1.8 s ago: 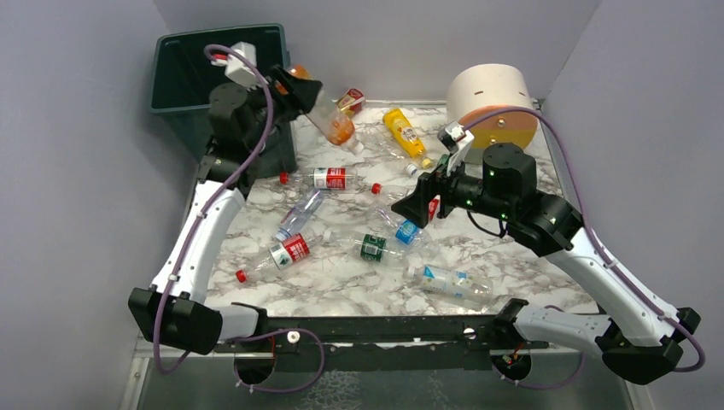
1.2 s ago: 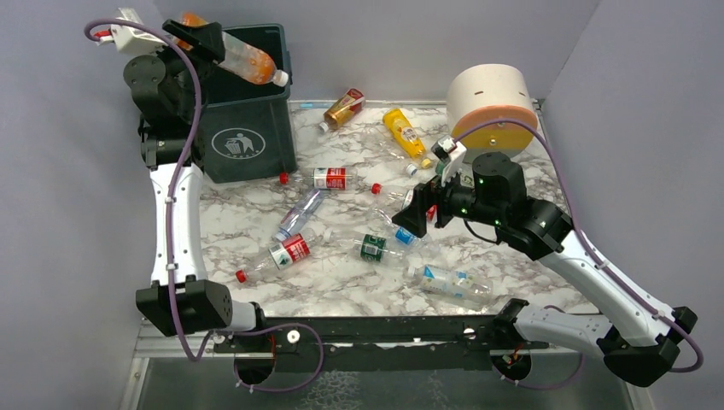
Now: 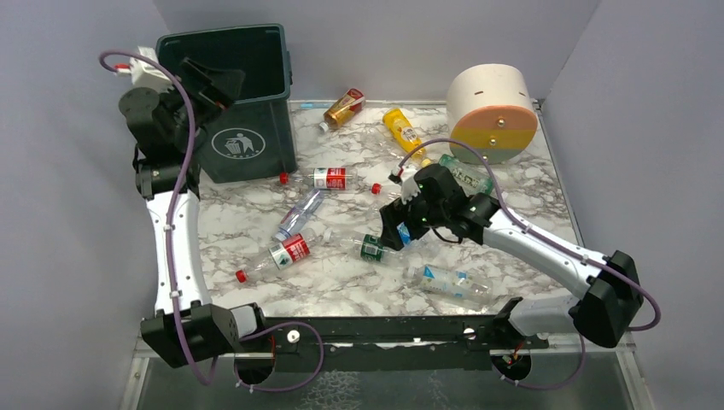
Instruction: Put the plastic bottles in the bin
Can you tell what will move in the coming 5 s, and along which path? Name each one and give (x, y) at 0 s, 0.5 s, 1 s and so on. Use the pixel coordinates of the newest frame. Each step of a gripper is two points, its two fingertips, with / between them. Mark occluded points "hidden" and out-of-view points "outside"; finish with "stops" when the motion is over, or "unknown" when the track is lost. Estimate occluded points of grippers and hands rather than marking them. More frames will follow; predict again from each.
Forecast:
clear bottle with pale blue and white label: (451, 284) (453, 286) (454, 288) (455, 290) (458, 299) (460, 307) (459, 312) (454, 315) (434, 295) (415, 250) (389, 204)
left gripper: (244, 72)/(235, 101) (267, 94)/(255, 119) (289, 116)/(275, 137) (307, 134)/(291, 152) (308, 135)/(291, 153) (308, 137)/(292, 155) (309, 137)/(292, 156) (309, 138)/(292, 156) (309, 140)/(292, 158) (313, 148)/(295, 167) (335, 164)/(310, 184)
right gripper: (380, 239)/(399, 250) (391, 254)/(413, 258) (403, 270)/(426, 266) (412, 284)/(436, 274) (411, 292)/(434, 281) (410, 301)/(432, 287) (409, 301)/(428, 289) (408, 296)/(423, 286) (392, 269)/(407, 262) (379, 218)/(394, 217) (357, 168)/(373, 169)

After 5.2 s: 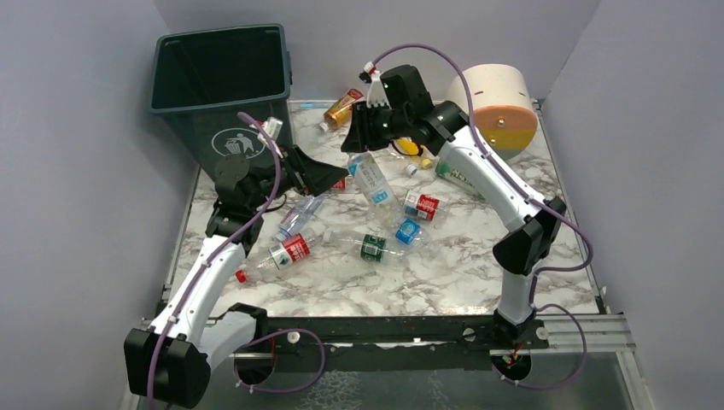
clear bottle with pale blue and white label: (374, 187) (368, 181) (366, 180) (364, 179) (335, 138) (293, 77) (244, 53) (245, 69) (247, 84) (249, 100) (249, 100)
left gripper: (348, 171)/(320, 193) (371, 181)/(346, 203) (382, 183)/(363, 204) (379, 183)/(361, 204) (351, 140)/(336, 164) (311, 76)/(299, 104) (253, 36)/(244, 67) (266, 68)/(253, 96) (280, 100)/(263, 126) (294, 132)/(273, 156) (308, 146)/(289, 167)
right gripper: (344, 149)/(361, 151) (333, 144)/(353, 144) (340, 148)/(358, 146) (369, 133)/(391, 137) (386, 154)/(411, 160) (397, 193)/(424, 201) (403, 214)/(430, 221) (395, 229)/(419, 229) (386, 243)/(409, 237) (378, 258)/(398, 246) (360, 241)/(377, 269)

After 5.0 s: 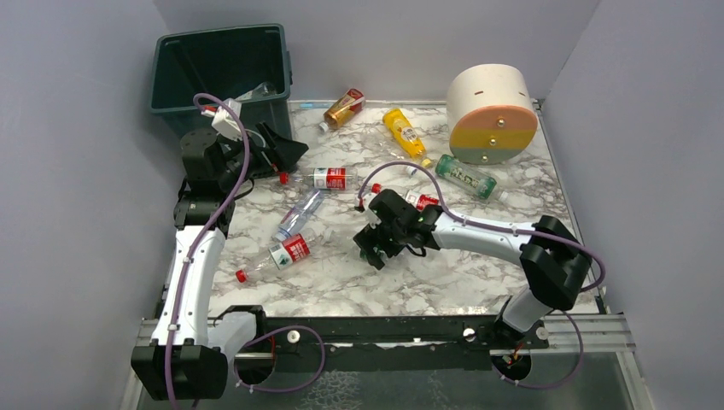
clear bottle with dark green label: (366, 247) (366, 246) (364, 240) (356, 220) (337, 207) (330, 204) (331, 198) (333, 179) (314, 102) (246, 63) (214, 84)
left gripper: (308, 146)/(290, 168) (311, 149)/(291, 170) (315, 162)/(292, 184) (321, 194)/(294, 215) (327, 189)/(302, 211) (331, 188)/(306, 211) (334, 181)/(309, 203) (334, 159)/(313, 179) (320, 83)/(303, 109) (248, 42)/(237, 71) (220, 49)/(212, 74)
right gripper: (360, 241)/(377, 270) (360, 242)/(378, 270) (364, 232)/(382, 262) (365, 214)/(378, 249) (349, 204)/(353, 237) (344, 199)/(346, 234) (343, 216)/(358, 236) (363, 221)/(390, 238) (374, 233)/(398, 249) (379, 242)/(402, 257) (378, 246)/(398, 260)

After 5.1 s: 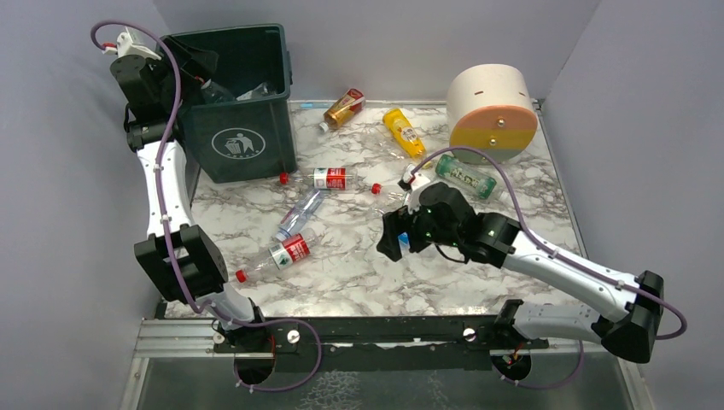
clear bottle with dark green label: (209, 92) (209, 92) hidden (201, 117) stops
clear bottle with bright blue label: (404, 230) (404, 230) (403, 230) (396, 233) (394, 227) (392, 220) (388, 207) (385, 199) (383, 198) stops
left gripper: (217, 52)/(209, 77) (233, 62)/(221, 88) (297, 108)/(277, 132) (343, 154)/(319, 173) (353, 166)/(329, 184) (362, 176)/(339, 193) (370, 180)/(346, 197) (375, 182)/(352, 199) (378, 182)/(356, 199) (380, 182)/(360, 198) (381, 180)/(362, 196)
right gripper: (378, 247)/(397, 261) (393, 240)/(413, 244) (397, 246)/(416, 240) (398, 251)/(413, 242) (398, 244)/(412, 241) (397, 236)/(411, 238) (394, 224)/(409, 230) (391, 217)/(407, 225) (389, 216)/(406, 225) (387, 215)/(404, 224) (383, 216)/(404, 226)

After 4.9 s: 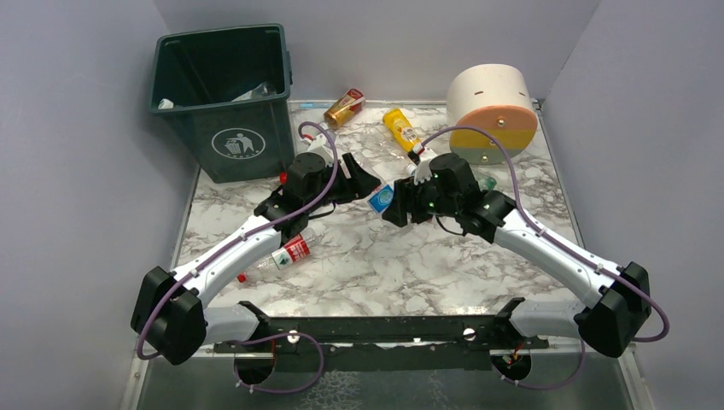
clear bottle with bright blue label: (380, 196) (378, 185) (355, 143) (311, 87) (238, 56) (214, 62) (230, 99) hidden hidden hidden hidden
left gripper: (381, 182)/(362, 198) (380, 171)/(364, 189) (355, 128)/(342, 148) (311, 70)/(300, 96) (237, 43)/(229, 71) (211, 48)/(203, 75) (217, 52)/(207, 78) (239, 60)/(226, 91) (296, 115)/(277, 138) (309, 134)/(290, 154) (309, 136)/(291, 155)
right gripper: (382, 216)/(404, 225) (384, 215)/(407, 227) (393, 215)/(414, 231) (395, 220)/(416, 234) (395, 221)/(416, 236) (395, 221)/(416, 236) (393, 220)/(414, 233) (418, 210)/(441, 211) (441, 182)/(463, 186) (456, 174)/(476, 179) (459, 180)/(478, 185)

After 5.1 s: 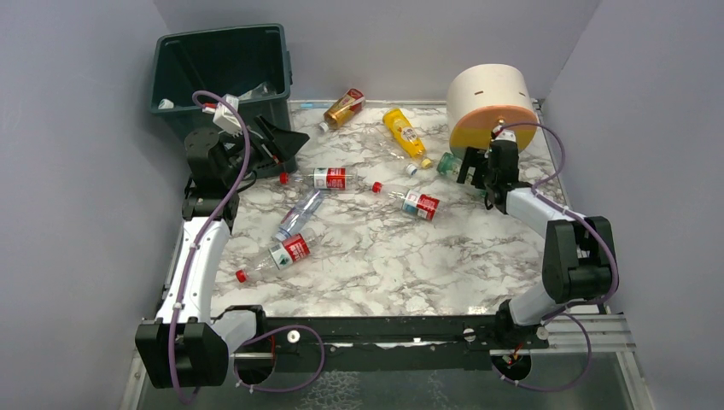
green tea bottle: (468, 177) (467, 178) (460, 189) (456, 194) (453, 198) (451, 193) (449, 187) (447, 180) (429, 176) (412, 178) (405, 182)
clear bottle with red cap and red-blue label: (413, 203) (413, 203) (413, 203) (413, 203) (413, 203) (410, 207) (407, 211) (404, 216) (407, 213) stops
left gripper: (309, 136)/(291, 155) (311, 137)/(292, 156) (316, 139)/(295, 162) (319, 140)/(297, 163) (320, 140)/(297, 164) (334, 148)/(310, 169) (350, 156)/(325, 175) (366, 164)/(339, 181) (389, 172)/(363, 188) (405, 176)/(378, 191) (408, 176)/(381, 191)
right gripper: (459, 181)/(478, 187) (458, 183)/(477, 188) (458, 175)/(478, 182) (453, 186)/(474, 192) (448, 200)/(471, 206) (443, 197)/(465, 205) (439, 192)/(460, 201) (434, 187)/(455, 197) (416, 186)/(439, 197) (399, 189)/(425, 200) (390, 194)/(416, 204)

